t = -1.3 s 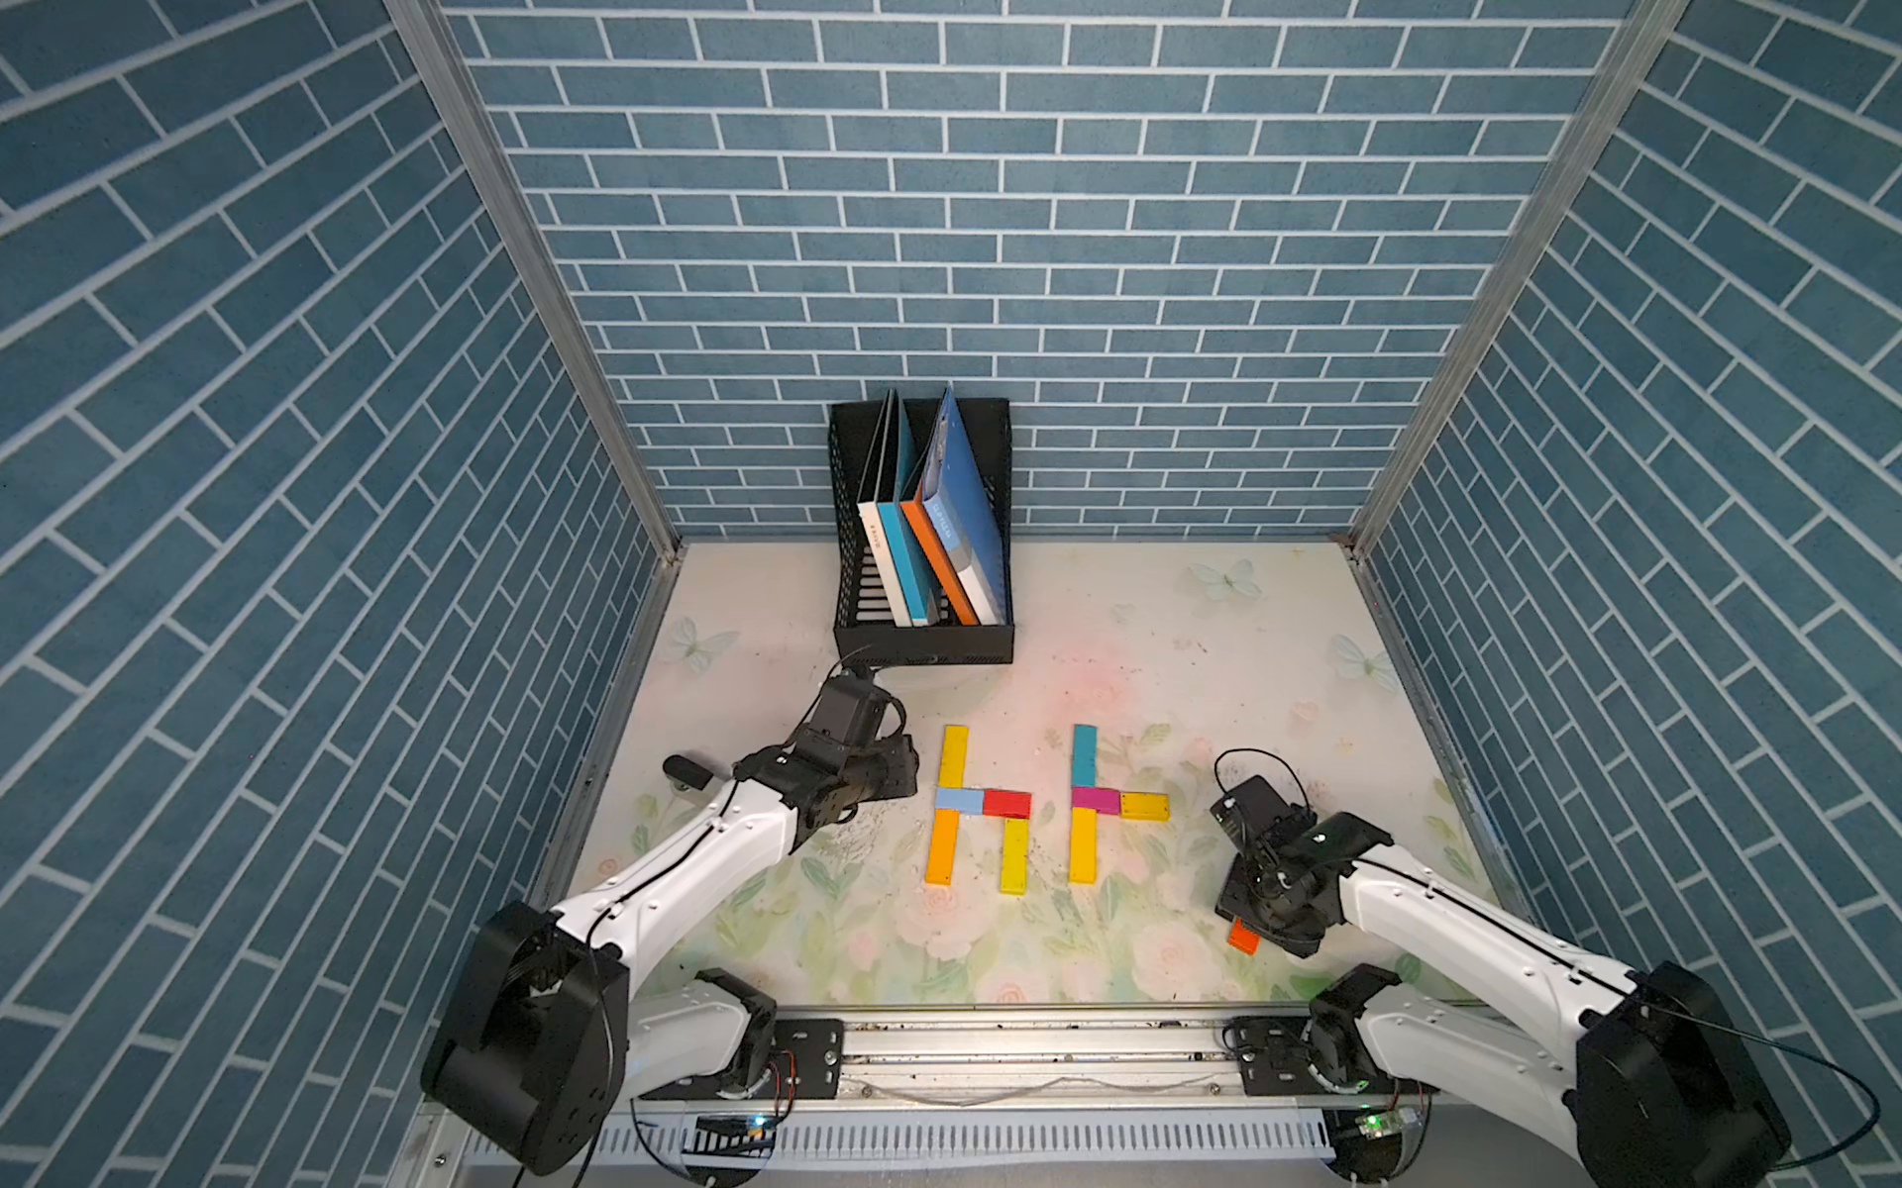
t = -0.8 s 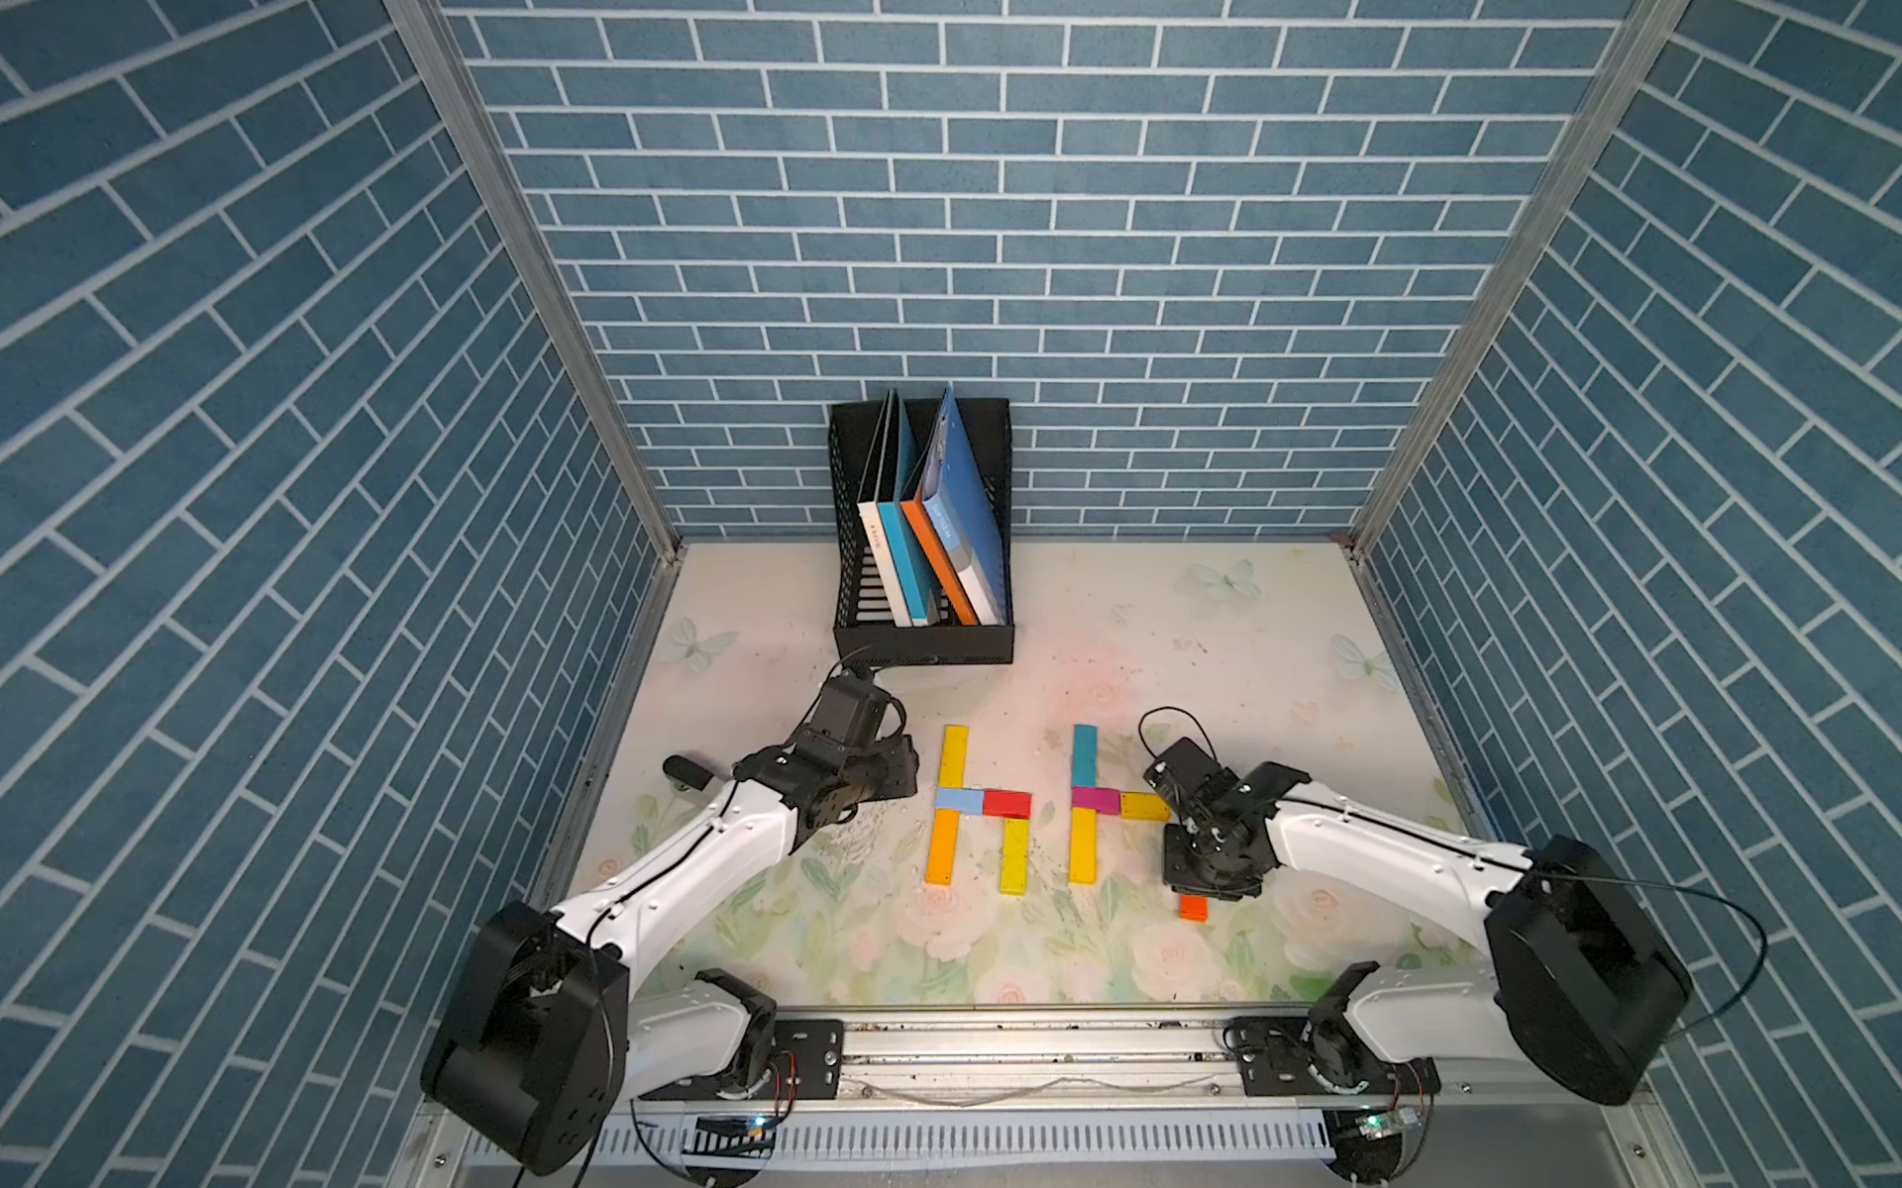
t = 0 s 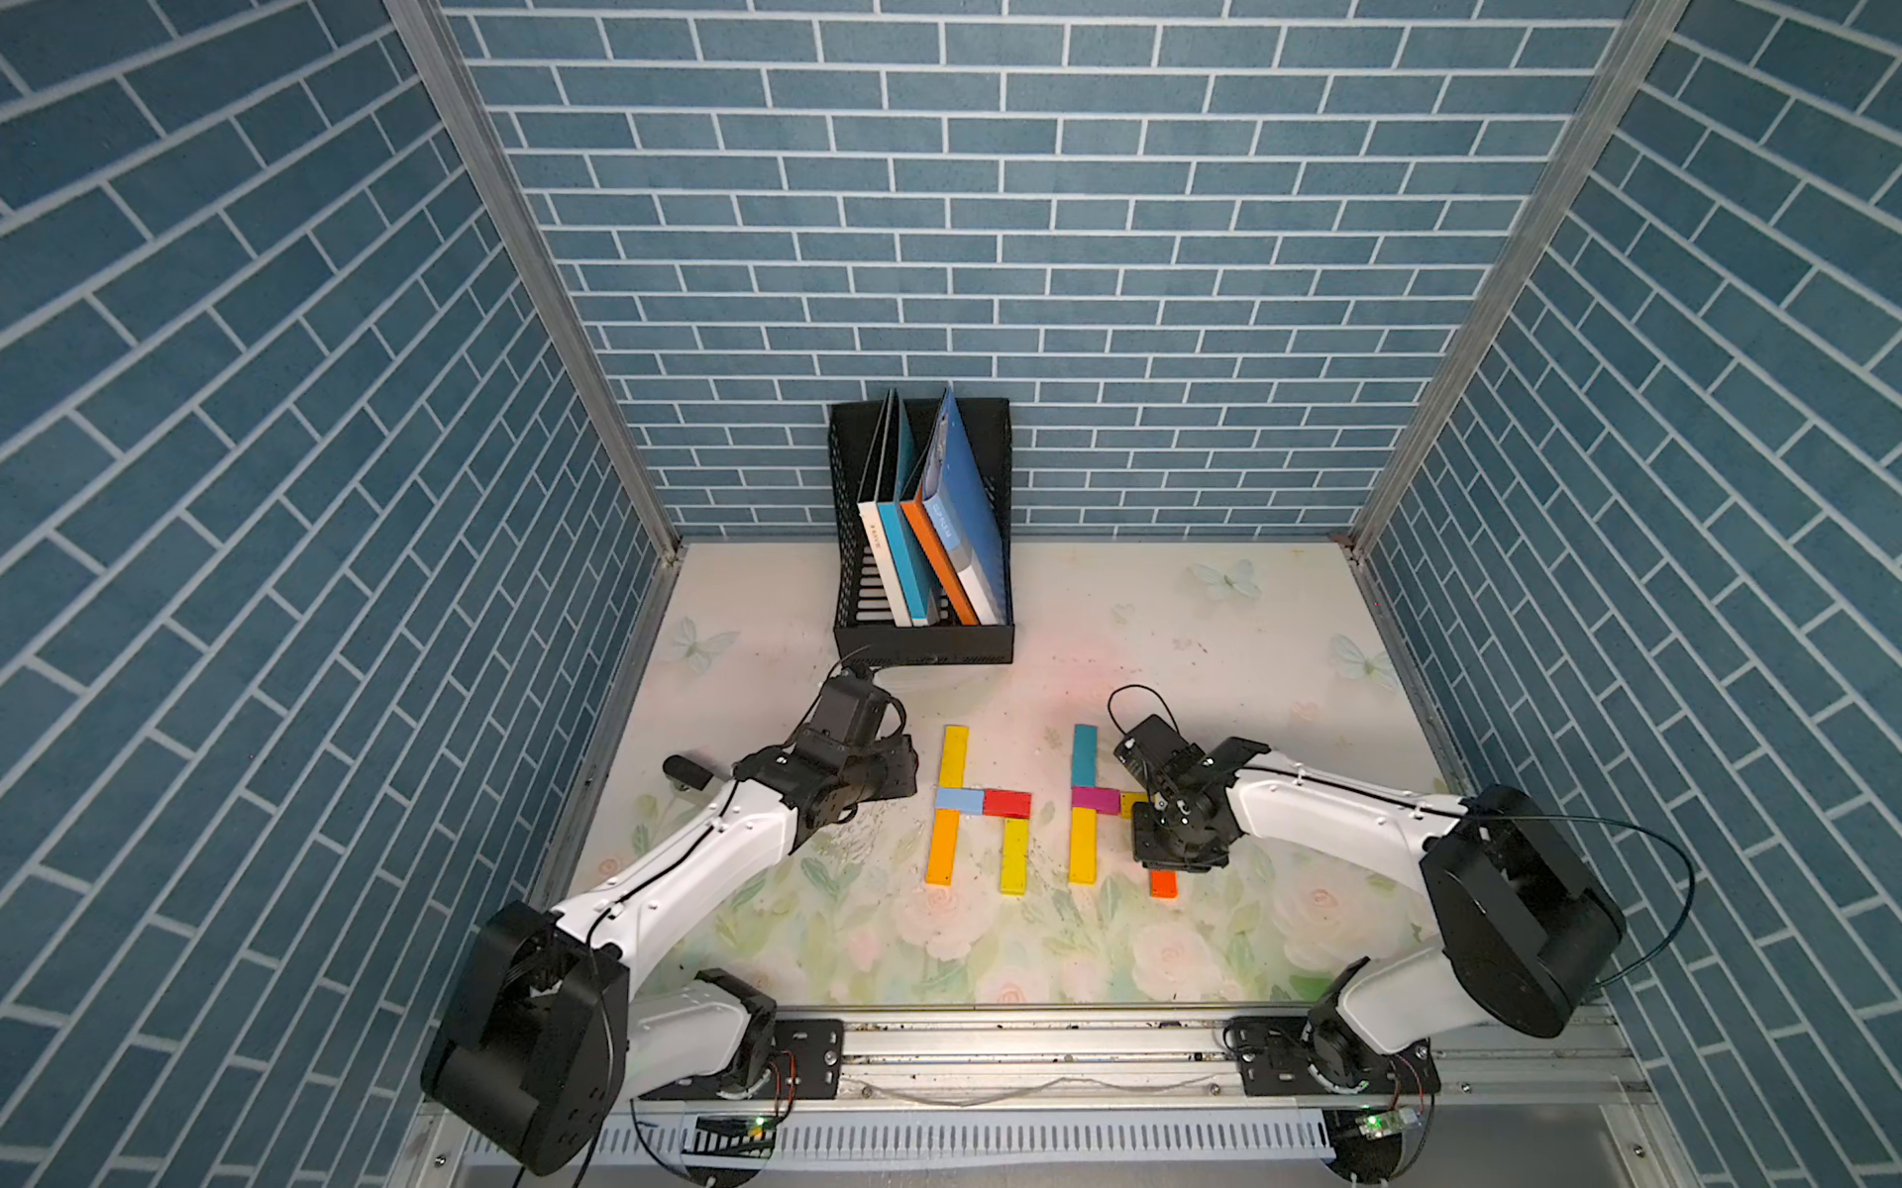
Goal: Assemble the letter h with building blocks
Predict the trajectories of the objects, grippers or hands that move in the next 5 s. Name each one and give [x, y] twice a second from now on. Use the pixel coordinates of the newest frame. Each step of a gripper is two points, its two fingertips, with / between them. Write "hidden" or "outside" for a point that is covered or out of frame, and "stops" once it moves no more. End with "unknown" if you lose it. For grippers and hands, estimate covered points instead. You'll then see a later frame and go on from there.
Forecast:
robot's right gripper: [1146, 858]/[1167, 859] [1134, 854]/[1171, 857] [1125, 797]/[1185, 812] [1111, 795]/[1171, 812] [1102, 791]/[1159, 808] [1113, 800]/[1174, 814] [1115, 783]/[1184, 792] [1055, 776]/[1121, 770] [1055, 782]/[1118, 776] [1065, 795]/[1127, 789] [1065, 795]/[1126, 789]

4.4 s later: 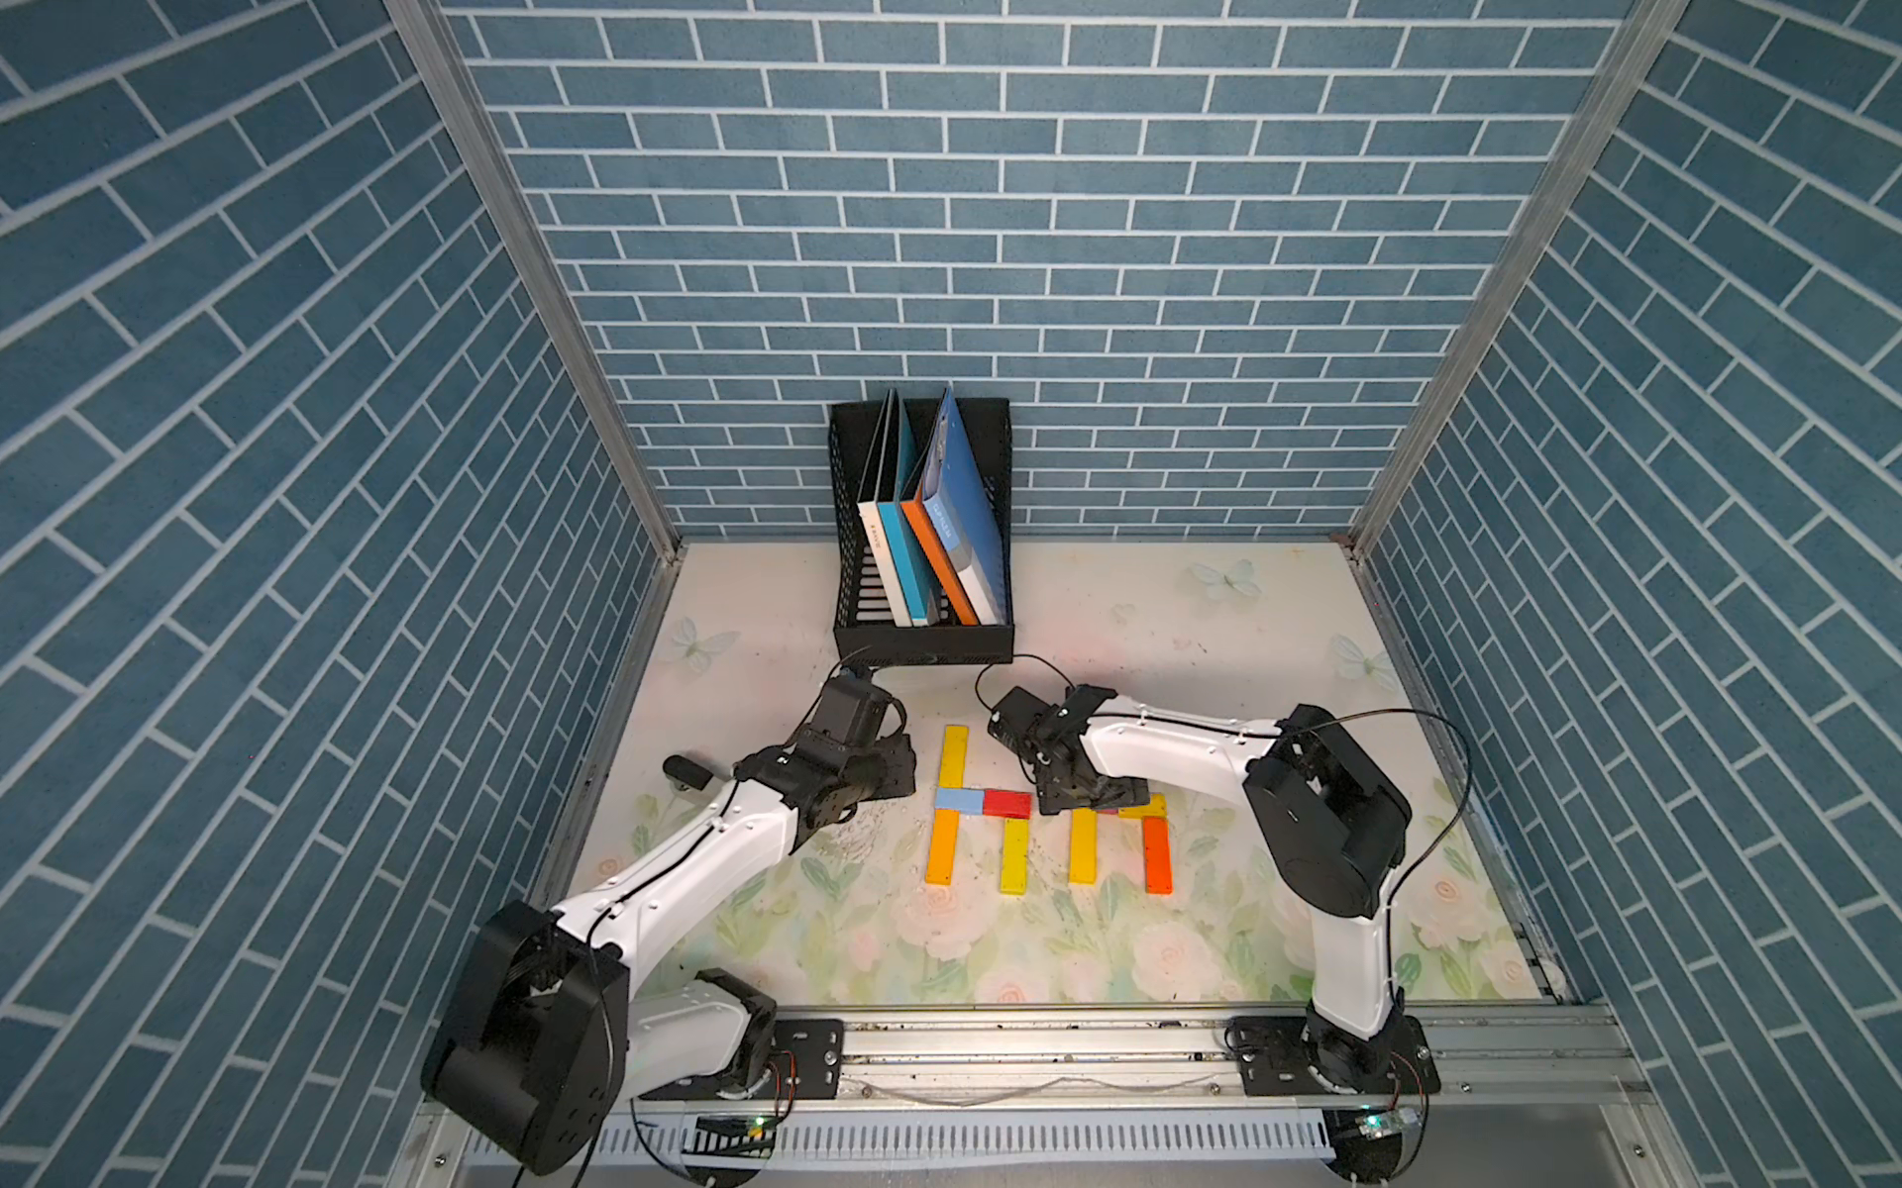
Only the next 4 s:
robot's left gripper: [876, 763]/[913, 759] [876, 763]/[913, 759] [876, 764]/[913, 759] [875, 759]/[912, 755] [753, 633]/[835, 613] [680, 732]/[755, 705] [708, 715]/[782, 695] stops
robot's right gripper: [1066, 796]/[1128, 789] [1065, 795]/[1126, 789] [1068, 799]/[1129, 793] [1038, 749]/[1103, 751] [1199, 713]/[1278, 730] [1358, 769]/[1433, 816] [1325, 722]/[1393, 754] [1274, 696]/[1349, 709] [1269, 695]/[1344, 705]

